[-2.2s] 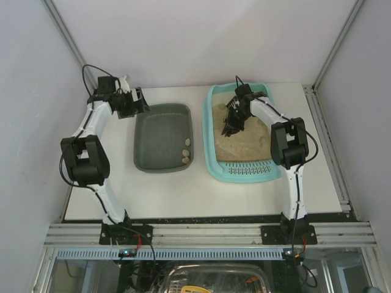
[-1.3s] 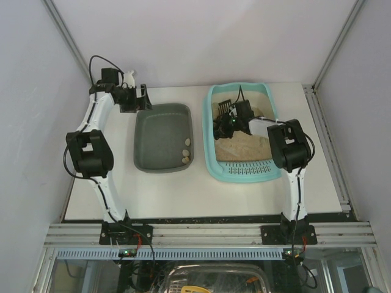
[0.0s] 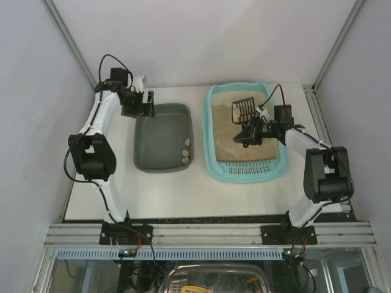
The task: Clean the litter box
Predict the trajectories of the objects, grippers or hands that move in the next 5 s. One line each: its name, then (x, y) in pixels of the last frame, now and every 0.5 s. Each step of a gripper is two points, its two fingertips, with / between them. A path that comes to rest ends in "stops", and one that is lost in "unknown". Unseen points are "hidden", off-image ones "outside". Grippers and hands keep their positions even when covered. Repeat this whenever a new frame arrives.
black slotted litter scoop: (244, 117) (246, 120) (246, 126) (247, 133) (246, 143) (247, 143) (228, 133) (183, 138) (176, 139) (176, 136) (209, 112)
grey-beige litter clump: (236, 111) (237, 111) (237, 118) (239, 127) (238, 136) (238, 135) (217, 126) (175, 134) hidden hidden (150, 142)
robot's left gripper: (138, 117)/(155, 118) (141, 113)/(157, 118) (144, 117)/(160, 122) (140, 146)/(157, 152) (137, 154)/(154, 161) (133, 151)/(151, 157) (113, 149)/(135, 151) (109, 150)/(129, 144) (113, 154)/(132, 149) (111, 154)/(132, 151) (122, 125)/(143, 131)
robot's right gripper: (233, 139)/(234, 140) (236, 141)/(236, 142) (237, 145)/(237, 146) (233, 157)/(233, 158) (236, 167)/(236, 168) (234, 167)/(234, 168) (218, 163)/(218, 164) (181, 170)/(182, 169) (185, 159)/(187, 158) (194, 156)/(196, 155) (219, 133)/(221, 133)

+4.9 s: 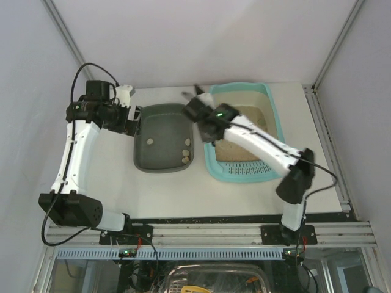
black slotted litter scoop: (203, 110) (249, 123) (259, 122) (251, 121) (243, 120) (237, 119) (230, 118) (225, 116) (225, 115) (219, 116) (230, 116)
grey-beige litter clump: (261, 121) hidden hidden hidden hidden hidden hidden hidden hidden hidden (221, 118)
robot's left gripper: (119, 127)/(140, 133) (148, 96)/(166, 98) (165, 100)/(180, 100) (166, 102)/(181, 102) (165, 108)/(180, 107) (162, 113)/(178, 113) (161, 117)/(177, 117) (160, 119)/(175, 119) (157, 121)/(173, 121) stops
robot's right gripper: (211, 137)/(213, 137) (252, 150)/(254, 150) (266, 146)/(268, 145) (258, 146)/(260, 147) (237, 144)/(238, 144) (233, 139)/(234, 139) (223, 140)/(224, 140) (221, 141)/(223, 142) (222, 138)/(223, 139) (218, 140)/(220, 140) (231, 136)/(232, 136)

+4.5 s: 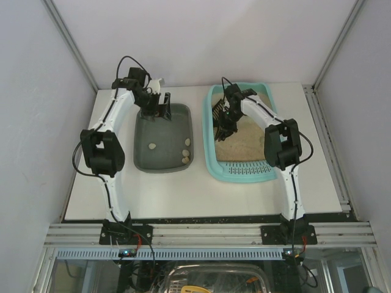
black slotted litter scoop: (219, 116) (230, 116) (234, 117) (227, 118) (226, 121) (228, 123) (231, 116) (243, 114) (244, 121) (243, 120) (245, 115)
grey-beige litter clump: hidden (221, 118) (221, 118) hidden hidden (222, 121) (222, 110) (234, 109) (239, 120) (238, 120) (242, 115)
robot's left gripper: (156, 121)/(172, 121) (156, 121)/(172, 121) (156, 121)/(172, 121) (156, 122)/(172, 122) (156, 123)/(172, 123) (154, 130)/(169, 129) (143, 130)/(160, 131) (138, 134)/(155, 137) (139, 136)/(156, 139) (137, 132)/(155, 136) (140, 138)/(157, 142)
robot's right gripper: (218, 140)/(220, 140) (231, 135)/(232, 136) (231, 145)/(233, 145) (224, 144)/(226, 144) (218, 144)/(220, 145) (221, 143)/(222, 144) (221, 133)/(221, 134) (229, 139)/(229, 139) (232, 144)/(232, 145) (230, 140)/(230, 141) (233, 136)/(233, 137)

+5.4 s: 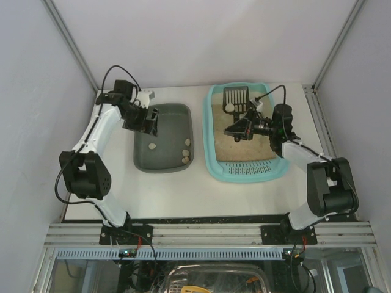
black slotted litter scoop: (236, 107) (189, 118) (172, 127) (171, 132) (208, 128) (253, 128) (260, 135) (259, 134) (252, 133) (239, 130) (232, 129)
grey-beige litter clump: (230, 107) (185, 124) hidden (159, 167) stops
grey-beige litter clump: (263, 140) hidden (263, 140) (263, 140) (263, 140) (263, 140) hidden hidden hidden hidden (223, 115)
robot's left gripper: (139, 131)/(157, 135) (120, 124)/(136, 119) (111, 124)/(128, 119) (110, 123)/(128, 118) (118, 122)/(137, 120) (136, 119)/(154, 119) (140, 121)/(158, 121) (140, 122)/(158, 122) (138, 125)/(155, 124) (136, 126)/(153, 126) (132, 126)/(149, 128)
robot's right gripper: (224, 130)/(224, 131) (179, 138)/(181, 138) (189, 149)/(190, 148) (193, 154)/(194, 152) (202, 141)/(204, 140) (253, 161)/(255, 161) (260, 161)/(262, 161) (265, 160)/(267, 160) (251, 156)/(253, 157) (231, 153)/(233, 154) (221, 146)/(223, 147)

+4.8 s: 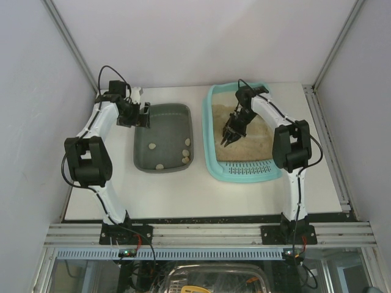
black slotted litter scoop: (230, 127) (234, 132) (247, 125) (240, 120) (225, 115) (224, 113) (224, 115) (234, 114) (239, 122) (243, 119) (245, 129)
grey-beige litter clump: (224, 115) (223, 114) (223, 114) (223, 114) hidden (217, 110) (216, 112) (226, 111) (232, 116) (240, 111) (246, 120)
robot's left gripper: (132, 126)/(150, 127) (132, 127)/(149, 128) (131, 120)/(149, 121) (135, 119)/(154, 121) (140, 120)/(158, 122) (140, 120)/(158, 122) (139, 119)/(158, 122) (139, 119)/(158, 122) (139, 118)/(157, 121) (141, 125)/(158, 128) (140, 124)/(158, 129)
robot's right gripper: (223, 145)/(224, 146) (231, 151)/(232, 152) (248, 146)/(250, 146) (237, 143)/(239, 144) (222, 142)/(223, 142) (216, 137)/(217, 138) (215, 137)/(216, 138) (225, 133)/(226, 134) (230, 143)/(231, 144) (230, 141)/(229, 142) (239, 149)/(239, 150)

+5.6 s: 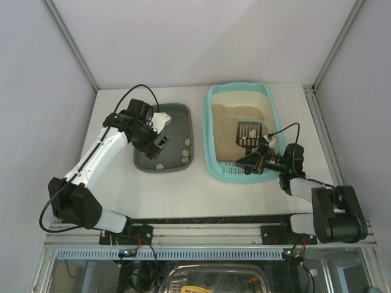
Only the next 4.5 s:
black slotted litter scoop: (249, 141) (246, 143) (242, 144) (228, 129) (199, 109) (178, 132) (170, 143) (185, 131) (281, 95) (290, 114)
grey-beige litter clump: (252, 133) (243, 139) (233, 144) (218, 133) (194, 115) hidden hidden (168, 157) stops
robot's left gripper: (141, 144)/(157, 157) (135, 146)/(150, 162) (129, 146)/(145, 162) (137, 144)/(153, 159) (133, 107)/(152, 110) (117, 98)/(133, 90) (130, 98)/(142, 89) (125, 94)/(143, 87) (189, 105)/(210, 107) (202, 119)/(223, 125)
robot's right gripper: (235, 161)/(235, 162) (233, 169)/(233, 170) (231, 174)/(231, 175) (226, 163)/(226, 163) (195, 134)/(196, 134) (195, 164)/(197, 162) (196, 157)/(198, 155) (203, 151)/(205, 150) (270, 125)/(272, 125) (270, 146)/(272, 147)

